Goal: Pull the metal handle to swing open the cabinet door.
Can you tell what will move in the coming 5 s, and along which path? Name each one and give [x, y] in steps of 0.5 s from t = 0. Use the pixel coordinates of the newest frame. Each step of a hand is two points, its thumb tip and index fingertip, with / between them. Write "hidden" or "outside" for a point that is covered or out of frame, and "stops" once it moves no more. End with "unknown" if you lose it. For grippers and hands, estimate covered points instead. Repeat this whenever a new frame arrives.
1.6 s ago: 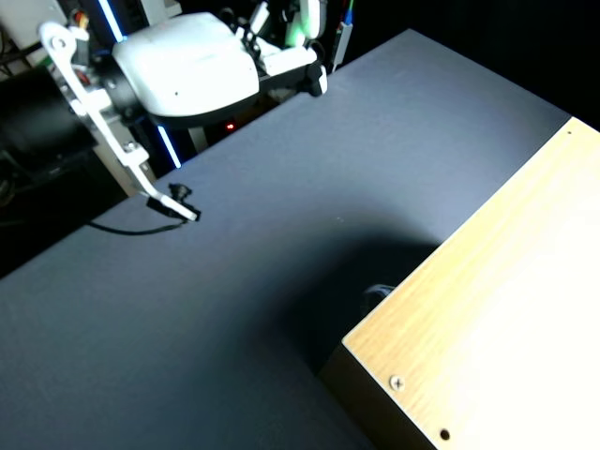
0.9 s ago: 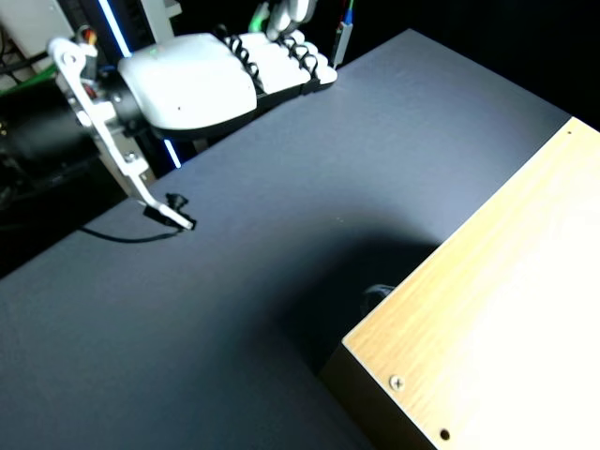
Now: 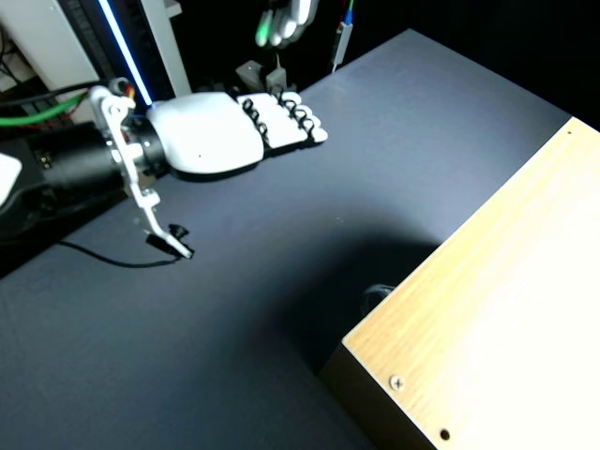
left robot hand: [251, 101]/[298, 98] [251, 120]/[317, 122] [251, 139]/[336, 146] [252, 143]/[337, 167] [262, 161]/[343, 211] [264, 188]/[334, 257] [260, 220]/[314, 301] [263, 231]/[309, 311] [288, 237]/[329, 313] [301, 243]/[339, 319] [312, 240]/[348, 310]

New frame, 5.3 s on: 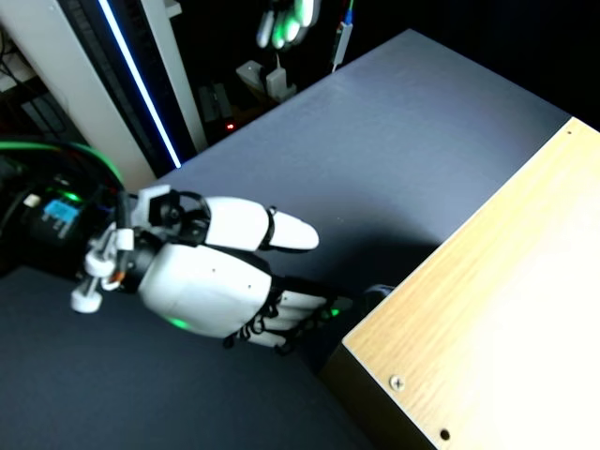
brown cabinet door with metal handle: [423, 279] [423, 279] [423, 279] [423, 279] [415, 272] [404, 259] [396, 246] [395, 244] stops
left robot hand: [318, 241]/[352, 303] [327, 255]/[361, 316] [337, 255]/[368, 311] [347, 254]/[375, 307] [342, 245]/[366, 297] [330, 226]/[342, 276] [313, 203]/[318, 252] [296, 192]/[314, 246] [279, 181]/[311, 239] [260, 187]/[302, 249] [237, 220]/[285, 284]

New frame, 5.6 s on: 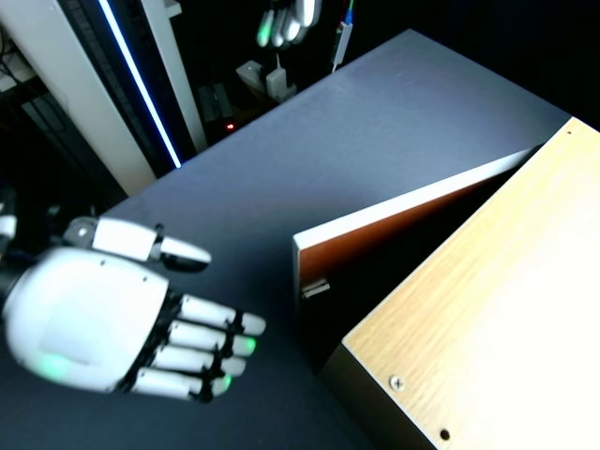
brown cabinet door with metal handle: [393, 241] [393, 241] [392, 239] [389, 233] [386, 220] [385, 188] [393, 169] [400, 161] [407, 153] [414, 145] [417, 144]
left robot hand: [210, 259]/[264, 326] [245, 248]/[300, 319] [269, 235]/[325, 308] [277, 218]/[335, 290] [279, 186]/[345, 248] [262, 143]/[331, 184] [257, 116]/[324, 148] [268, 106]/[334, 131] [280, 96]/[343, 114] [292, 85]/[352, 98] [293, 103]/[356, 119]

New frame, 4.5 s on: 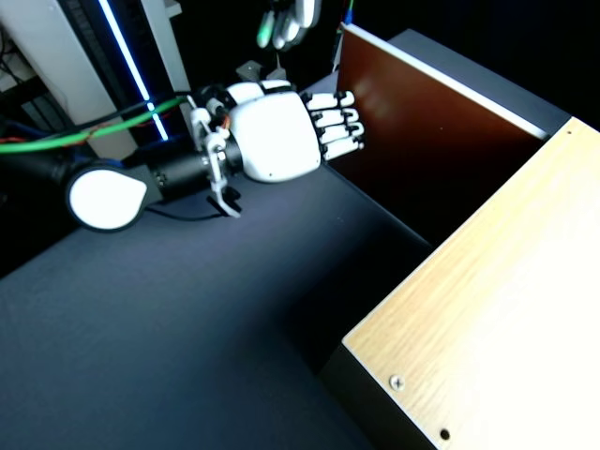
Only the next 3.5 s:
left robot hand: [292, 85]/[352, 98] [293, 103]/[356, 119] [294, 120]/[360, 141] [293, 122]/[362, 143] [289, 90]/[374, 106] [280, 55]/[384, 67] [284, 58]/[390, 70] [287, 60]/[393, 72]

